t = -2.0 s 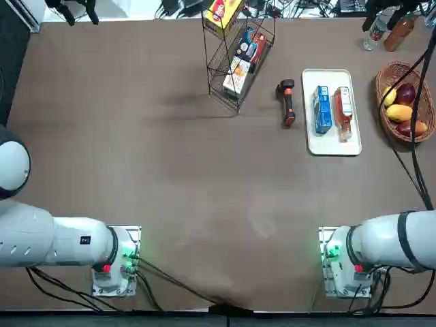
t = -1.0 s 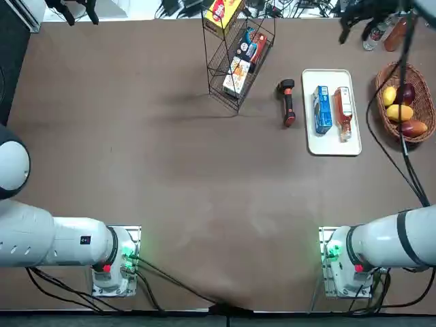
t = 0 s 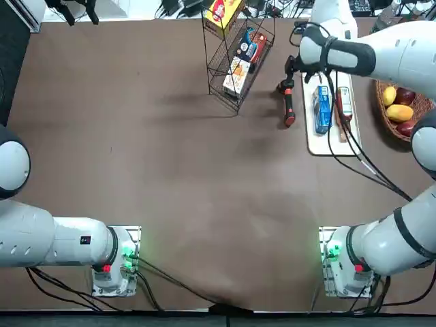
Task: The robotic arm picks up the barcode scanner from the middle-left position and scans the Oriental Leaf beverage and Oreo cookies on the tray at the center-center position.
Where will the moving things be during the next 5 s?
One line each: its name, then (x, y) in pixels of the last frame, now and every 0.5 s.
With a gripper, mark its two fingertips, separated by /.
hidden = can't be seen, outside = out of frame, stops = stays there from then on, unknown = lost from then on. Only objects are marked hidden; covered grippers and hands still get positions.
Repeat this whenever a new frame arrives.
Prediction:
black and red barcode scanner: (287, 102) (287, 102) (287, 102) (287, 102) (287, 102) (288, 101) (296, 90) (312, 83) (329, 84) (335, 92) (335, 94)
right gripper: (288, 82)/(307, 82) (284, 91)/(303, 91) (283, 96)/(300, 96) (283, 103)/(298, 102) (284, 105)/(295, 105) (284, 104)/(294, 104) (291, 94)/(301, 93) (307, 87)/(317, 87) (324, 88)/(334, 89) (330, 96)/(340, 96) (330, 97)/(340, 98)

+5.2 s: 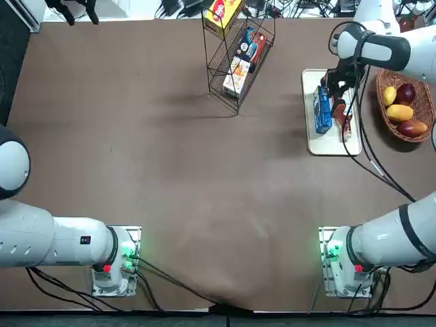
black and red barcode scanner: (334, 93) (333, 92) (332, 92) (337, 89) (353, 88) (360, 90) (360, 92) (360, 93) (359, 93) (355, 89) (340, 83)
right gripper: (329, 97)/(339, 97) (328, 95)/(338, 96) (326, 96)/(336, 97) (331, 94)/(342, 94) (347, 92)/(357, 94) (353, 95)/(363, 97) (353, 97)/(364, 99) (353, 98)/(363, 100) (352, 98)/(362, 100) (348, 94)/(358, 95) (333, 88)/(343, 90)

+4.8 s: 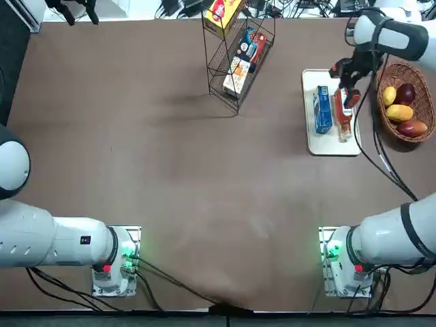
black and red barcode scanner: (347, 82) (326, 85) (311, 88) (297, 93) (289, 98) (287, 101) (287, 102) (285, 103) stops
right gripper: (341, 87)/(351, 89) (320, 90)/(330, 92) (305, 93)/(315, 94) (291, 98)/(301, 98) (285, 103)/(295, 103) (282, 106)/(292, 106) (281, 107)/(292, 107) (280, 106)/(291, 106) (278, 106)/(292, 106) (276, 102)/(294, 103) (286, 75)/(304, 77)

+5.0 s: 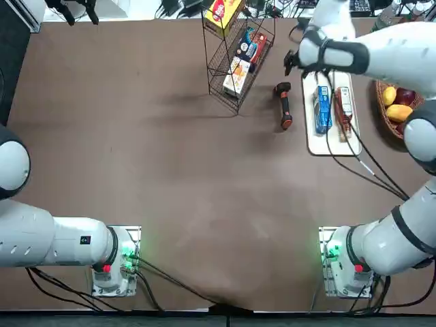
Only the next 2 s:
right gripper: (286, 75)/(304, 77) (314, 52)/(335, 52) (343, 28)/(366, 27) (364, 23)/(389, 21) (375, 26)/(402, 22)

